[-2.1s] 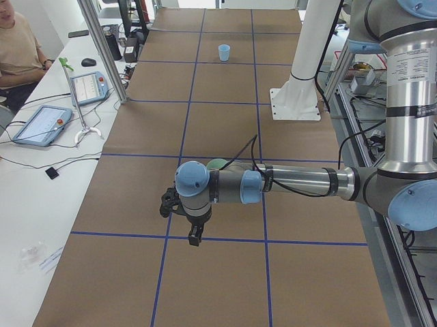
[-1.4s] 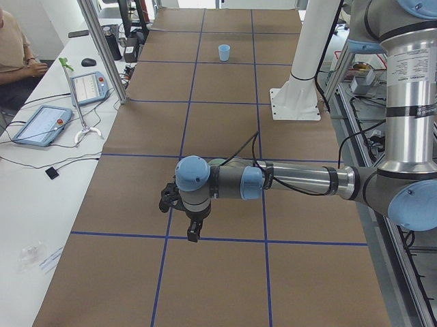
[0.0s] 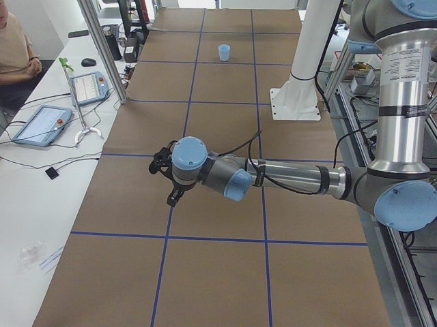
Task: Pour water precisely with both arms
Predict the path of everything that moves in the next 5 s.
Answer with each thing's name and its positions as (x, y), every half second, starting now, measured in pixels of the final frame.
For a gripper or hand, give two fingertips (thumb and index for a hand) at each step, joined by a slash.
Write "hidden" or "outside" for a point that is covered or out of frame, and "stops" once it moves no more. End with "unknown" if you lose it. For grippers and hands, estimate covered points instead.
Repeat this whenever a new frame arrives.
pale green bowl: hidden hidden (218, 171) (218, 172) (214, 154) (210, 137) (208, 122) (209, 110) (211, 99) stops
robot's left gripper: (175, 201)/(188, 181) (191, 196)/(198, 176) (203, 190)/(207, 172) (211, 186)/(216, 171) (215, 177)/(215, 176) (210, 155)/(211, 155) (208, 120)/(208, 120) (209, 102)/(209, 102) (208, 103)/(209, 99) (201, 104)/(204, 92) (191, 120)/(199, 108)

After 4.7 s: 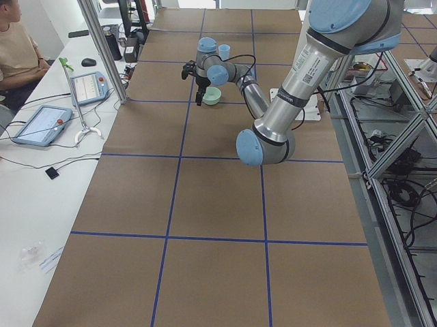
hand on the left: (45, 68)/(48, 70) (44, 69)/(48, 71) (43, 69)/(46, 71) (39, 68)/(43, 71) (36, 68)/(40, 71) (35, 68)/(39, 71) (40, 69)/(45, 72) (41, 70)/(45, 73) (43, 71)/(46, 74) (44, 72)/(46, 75) (40, 78)/(43, 81)
hand on the right: (43, 65)/(49, 68) (41, 65)/(47, 69) (38, 65)/(44, 69) (34, 65)/(40, 68) (29, 65)/(36, 68) (28, 66)/(35, 68) (34, 66)/(41, 69) (37, 66)/(44, 69) (40, 67)/(46, 68) (43, 67)/(49, 68) outside
robot's left gripper: (199, 106)/(204, 94) (184, 131)/(195, 119) (173, 185)/(186, 168) (175, 218)/(190, 197) (178, 221)/(192, 201) stops
robot's right gripper: (215, 1)/outside (214, 4)/outside (215, 12)/(216, 8) (216, 23)/(219, 18) (221, 36)/(225, 30) (226, 45)/(231, 39) (228, 51)/(233, 44) (225, 57)/(231, 50) (224, 57)/(230, 50) (221, 54)/(226, 47) (219, 52)/(224, 47)

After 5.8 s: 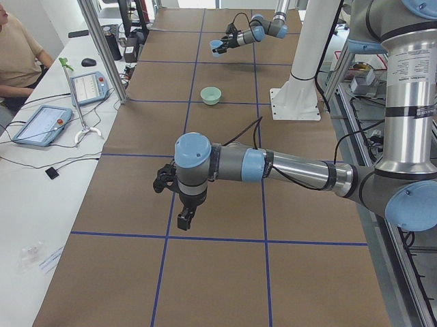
light blue cup: (216, 48) (219, 56) (221, 65) (222, 74) (220, 77) (219, 78) (219, 77) (220, 77) (220, 75) (221, 72) (217, 67)
hand on the right: outside outside outside (46, 68)/(50, 71) (56, 53)/(58, 54) (67, 34)/(70, 31) (64, 37)/(67, 36) (60, 40)/(65, 41) (57, 42)/(62, 44) stops
robot's left gripper: (187, 227)/(199, 204) (197, 235)/(207, 210) (202, 240)/(210, 214) (209, 246)/(216, 220) (212, 249)/(218, 222) stops
robot's right gripper: (214, 51)/(216, 45) (218, 60)/(216, 53) (224, 75)/(218, 69) (225, 84)/(218, 78) (225, 82)/(218, 76) (224, 85)/(218, 78) (223, 87)/(217, 79) (222, 86)/(216, 78) (224, 80)/(218, 71) (224, 78)/(217, 69) (222, 77)/(216, 68)

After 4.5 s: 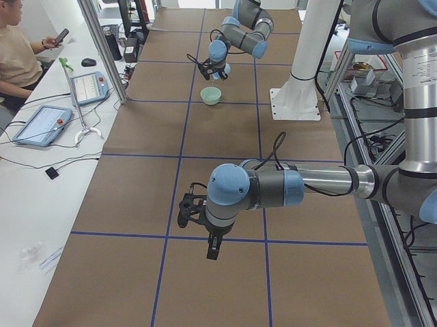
light blue cup: (221, 72) (217, 67) (212, 62) (211, 55) (210, 49) (210, 44) (210, 44) (211, 45) (212, 47) stops
hand on the right: (55, 42)/(60, 43) (54, 42)/(60, 43) (53, 42)/(59, 42) (57, 41)/(63, 40) (61, 40)/(66, 38) (63, 40)/(68, 36) (58, 41)/(65, 35) (54, 39)/(61, 35) (51, 34)/(58, 36) (43, 37)/(50, 41) (30, 48)/(37, 50)
robot's left gripper: (212, 252)/(217, 224) (210, 251)/(216, 223) (209, 247)/(215, 219) (207, 246)/(214, 218) (208, 246)/(214, 218) (208, 246)/(215, 219) (209, 246)/(215, 219) (208, 246)/(214, 218) (207, 246)/(214, 218) (207, 246)/(214, 218) (206, 241)/(213, 213)
robot's right gripper: (223, 78)/(217, 69) (222, 77)/(216, 68) (217, 70)/(211, 61) (211, 59)/(207, 50) (208, 54)/(205, 46) (210, 49)/(208, 43) (209, 46)/(208, 40) (210, 49)/(209, 43) (211, 50)/(210, 42) (211, 48)/(210, 41) (205, 43)/(204, 36)

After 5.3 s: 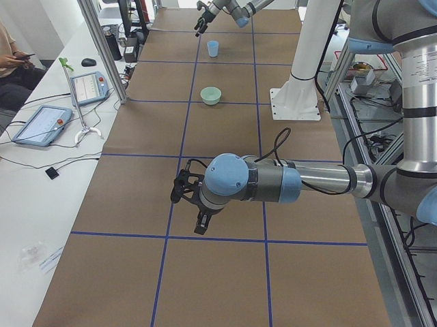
pale green bowl: (211, 96) (211, 96) (211, 96) (211, 96) (211, 96) (211, 96) (211, 96) (212, 96) (210, 101) (208, 111) (206, 133)
hand on the left: (18, 58)/(27, 61) outside outside outside outside outside outside outside outside (31, 73)/(36, 76) (35, 67)/(40, 71)
hand on the right: (20, 55)/(29, 57) (9, 59)/(15, 66) (8, 53)/(15, 57) (9, 46)/(17, 47) outside outside outside outside outside (35, 70)/(38, 75) (36, 64)/(40, 68)
robot's left gripper: (200, 226)/(208, 200) (185, 199)/(198, 176) (182, 161)/(190, 140) (186, 134)/(190, 116) (196, 115)/(197, 101) (204, 107)/(204, 94) (211, 107)/(211, 96) (212, 103)/(212, 101) (210, 100)/(210, 100) (207, 112)/(207, 112) (202, 140)/(202, 140)
robot's right gripper: (197, 37)/(196, 31) (193, 24)/(191, 17) (201, 13)/(198, 6) (211, 8)/(209, 1) (214, 10)/(212, 3) stops

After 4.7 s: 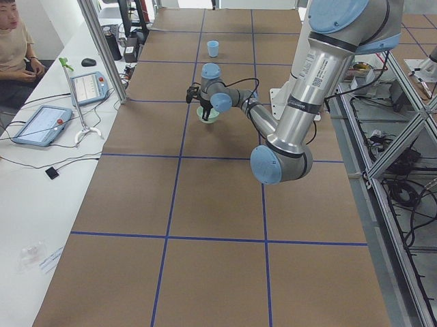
pale green bowl: (208, 114) (205, 143) (202, 167) (199, 188) (199, 190) (198, 191) (198, 193) hidden hidden hidden hidden
hand on the left: (31, 73)/(36, 76) (37, 63)/(41, 68) (49, 55)/(52, 59) (64, 46)/(67, 50) (65, 47)/(69, 50) (67, 47)/(70, 51) stops
hand on the right: (35, 70)/(38, 75) (36, 61)/(40, 65) (48, 52)/(52, 56) (65, 44)/(70, 46) (66, 45)/(71, 47) (67, 45)/(72, 47) stops
robot's left gripper: (206, 121)/(206, 120) (200, 150)/(201, 150) (196, 180)/(196, 180) (193, 196)/(194, 195) (187, 199)/(193, 190) (169, 212)/(180, 192) (166, 235)/(179, 213) (169, 243)/(183, 221) (188, 251)/(199, 228) (198, 254)/(208, 230) (199, 255)/(210, 231)

